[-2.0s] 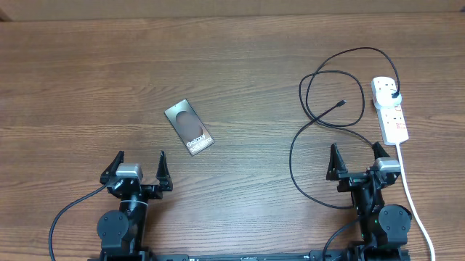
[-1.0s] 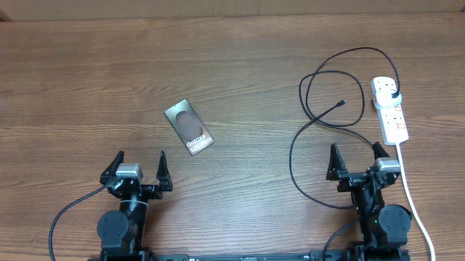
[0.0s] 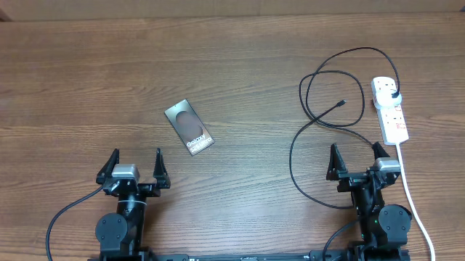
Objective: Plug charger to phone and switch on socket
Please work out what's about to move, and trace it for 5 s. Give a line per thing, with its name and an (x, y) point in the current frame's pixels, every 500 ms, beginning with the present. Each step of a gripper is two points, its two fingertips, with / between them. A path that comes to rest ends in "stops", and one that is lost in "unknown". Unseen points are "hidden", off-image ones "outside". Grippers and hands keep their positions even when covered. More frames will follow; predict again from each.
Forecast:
robot's left gripper: (118, 151)/(158, 150) (107, 137)/(150, 135) (133, 106)/(170, 107) (166, 112)/(195, 115) (160, 92)/(198, 83) (169, 66)/(204, 49) (174, 103)/(207, 85) (171, 125)/(197, 104) (171, 125)/(198, 108) (179, 126)/(208, 112) (157, 110)/(191, 90)

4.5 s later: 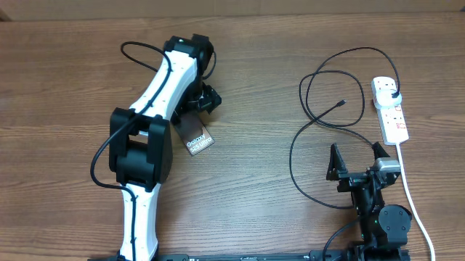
Galaxy smartphone: (189, 127) (189, 127) (189, 127) (189, 127) (189, 127) (189, 127) (188, 127) (187, 125) (185, 122) (186, 121) (186, 116)
robot's left gripper: (179, 126)/(208, 112) (157, 110)/(191, 90) (170, 135)/(198, 114) (176, 135)/(203, 117) (176, 139)/(203, 122) (176, 137)/(202, 120) (175, 138)/(201, 121) (176, 136)/(197, 123) (175, 131)/(196, 118) (177, 129)/(199, 116) (184, 124)/(205, 107)

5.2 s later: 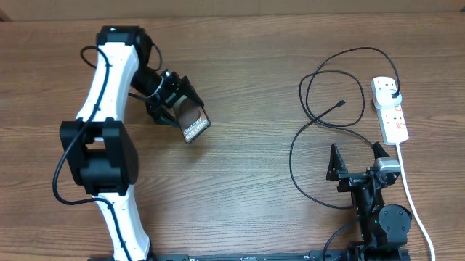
Galaxy smartphone: (186, 115) (175, 111) (177, 110) (179, 108) stops
robot's left gripper: (182, 123)/(201, 104) (172, 121)/(189, 101) (171, 120)/(188, 100) (175, 118)/(190, 96) stops
robot's right gripper: (335, 145)/(374, 143) (335, 145)/(374, 143) (335, 145)/(374, 143) (318, 152)/(350, 141) (320, 151)/(339, 141) (302, 109)/(323, 109) (213, 138)/(238, 128) (195, 125)/(223, 122) (183, 109)/(211, 110) (176, 114)/(202, 114) (169, 108)/(192, 108)

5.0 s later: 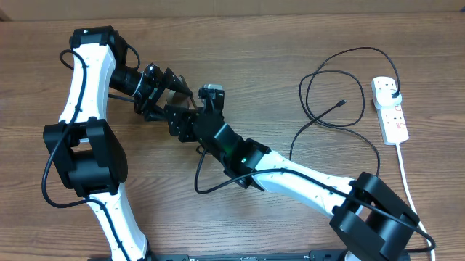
Galaxy smartphone: (181, 107) (181, 107) (181, 108) (231, 99) (313, 83) (294, 70) (276, 84) (259, 98) (241, 110) (229, 116) (228, 117)
robot's left gripper: (176, 116)/(191, 94) (176, 116)/(191, 94) (176, 116)/(191, 93) (163, 106)/(177, 74) (93, 93)/(107, 64) (56, 166)/(99, 138) (122, 137)/(126, 109) (211, 108)/(211, 85) (229, 114)/(227, 95) (227, 110)/(227, 100) (227, 106)/(227, 106)
robot's right gripper: (169, 108)/(192, 108) (176, 109)/(189, 109) (181, 111)/(186, 111) (225, 102)/(226, 102) (327, 83)/(327, 83) (299, 69)/(299, 70) (286, 87)/(286, 87) (271, 96)/(271, 96) (251, 109)/(251, 109) (237, 119)/(237, 120) (237, 114)/(238, 119)

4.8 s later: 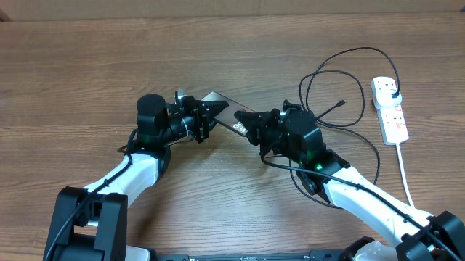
Galaxy smartphone: (228, 115) (227, 120) (211, 125) (216, 77) (231, 82) (234, 84) (234, 85) (233, 85) (232, 87) (229, 87) (226, 85)
robot's left gripper: (227, 106)/(227, 105) (226, 115)/(226, 115) (204, 120)/(204, 120) (213, 65)/(213, 64) (234, 75)/(234, 75) (234, 75)/(234, 75) (234, 76)/(234, 75) (234, 76)/(234, 75) (234, 79)/(234, 78) (227, 74)/(227, 73) (215, 69)/(215, 68)
robot's right gripper: (237, 117)/(237, 117) (241, 112)/(250, 120) (289, 106)/(306, 117) (316, 78)/(349, 97) (316, 93)/(337, 110) (319, 100)/(333, 115) (323, 107)/(330, 114) (325, 111)/(325, 112) (324, 106)/(324, 106) (321, 106)/(321, 106) (263, 155)/(263, 154)

